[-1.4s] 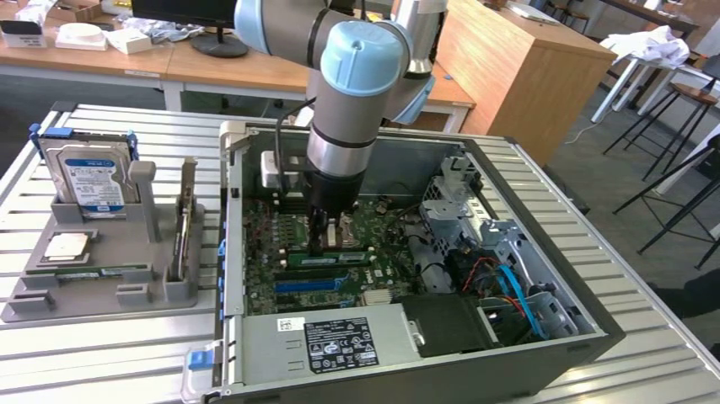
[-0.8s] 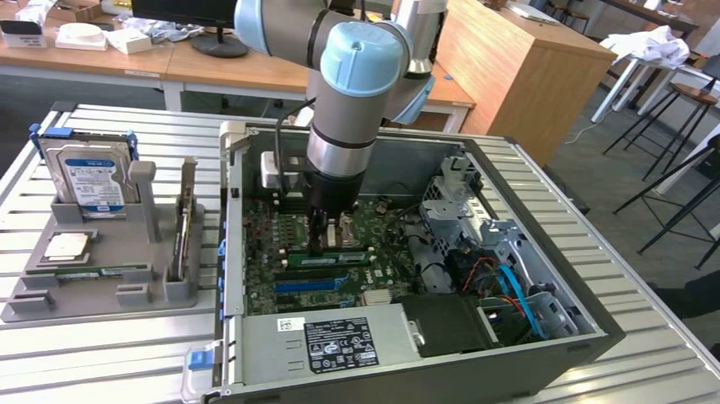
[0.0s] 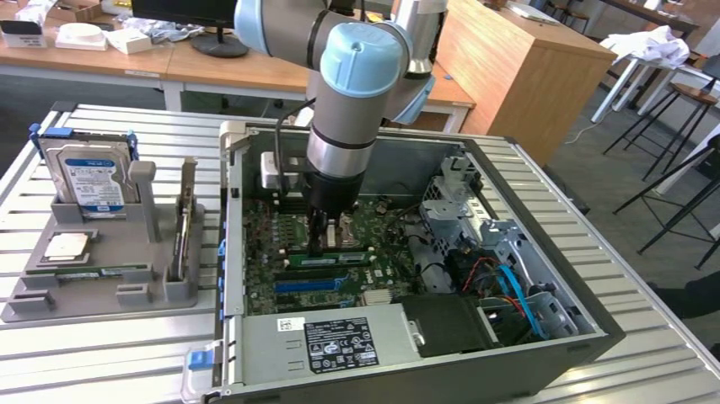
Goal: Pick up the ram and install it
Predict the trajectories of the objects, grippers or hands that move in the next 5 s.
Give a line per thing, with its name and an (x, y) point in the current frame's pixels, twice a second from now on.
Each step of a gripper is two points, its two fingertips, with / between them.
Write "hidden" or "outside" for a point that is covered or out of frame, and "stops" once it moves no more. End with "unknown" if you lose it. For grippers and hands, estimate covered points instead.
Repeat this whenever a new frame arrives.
black robot gripper: (315, 258)/(315, 256) (315, 257)/(315, 254) (315, 255)/(315, 253) (315, 254)/(315, 251) (316, 249)/(316, 247) (318, 245)/(318, 243) (319, 240)/(319, 238) (320, 234)/(320, 232) (322, 228)/(322, 225) (323, 221)/(323, 219) (325, 215)/(325, 213)

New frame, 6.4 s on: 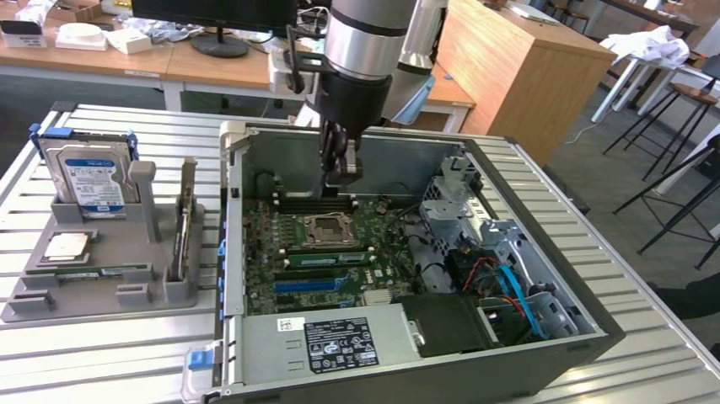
black robot gripper: (330, 198)/(330, 195) (330, 195)/(330, 193) (331, 194)/(331, 192) (331, 194)/(331, 192) (333, 194)/(333, 192) (339, 195)/(339, 192) (344, 195)/(344, 193) (350, 195)/(350, 193) (355, 195)/(355, 193) stops

